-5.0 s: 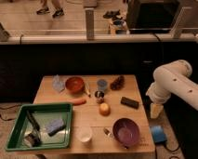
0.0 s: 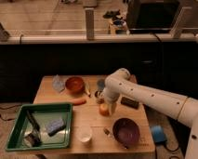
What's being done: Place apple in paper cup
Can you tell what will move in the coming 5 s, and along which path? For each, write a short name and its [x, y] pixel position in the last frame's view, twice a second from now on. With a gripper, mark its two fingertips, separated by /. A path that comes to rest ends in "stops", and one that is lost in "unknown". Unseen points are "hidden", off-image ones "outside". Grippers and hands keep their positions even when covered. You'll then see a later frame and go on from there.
robot's right gripper: [110, 112]/[98, 95] [107, 113]/[96, 97] [106, 114]/[95, 98] [105, 115]/[94, 101] [102, 114]/[94, 104] [98, 108]/[97, 107] [97, 108]/[96, 107] [95, 109]/[94, 107] [93, 111]/[92, 110] [91, 114]/[90, 113] [90, 116]/[89, 115]

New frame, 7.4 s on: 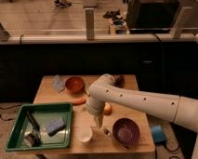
robot's right gripper: [97, 126]/[80, 110] [97, 125]/[80, 111] [101, 118]/[85, 104] [109, 110]/[94, 96] [114, 113]/[100, 99] [116, 115]/[102, 101] [114, 114]/[100, 100] [112, 113]/[98, 100] [111, 114]/[98, 102] [109, 113]/[98, 104] [105, 108]/[100, 105]

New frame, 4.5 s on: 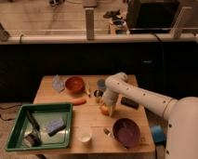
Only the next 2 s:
apple: [105, 109] [105, 107] [102, 103] [98, 105] [94, 105]
robot's right gripper: [109, 113]/[98, 104] [105, 108]/[100, 105] [102, 105]/[97, 102] [97, 106]/[93, 104] [93, 107]/[89, 105]

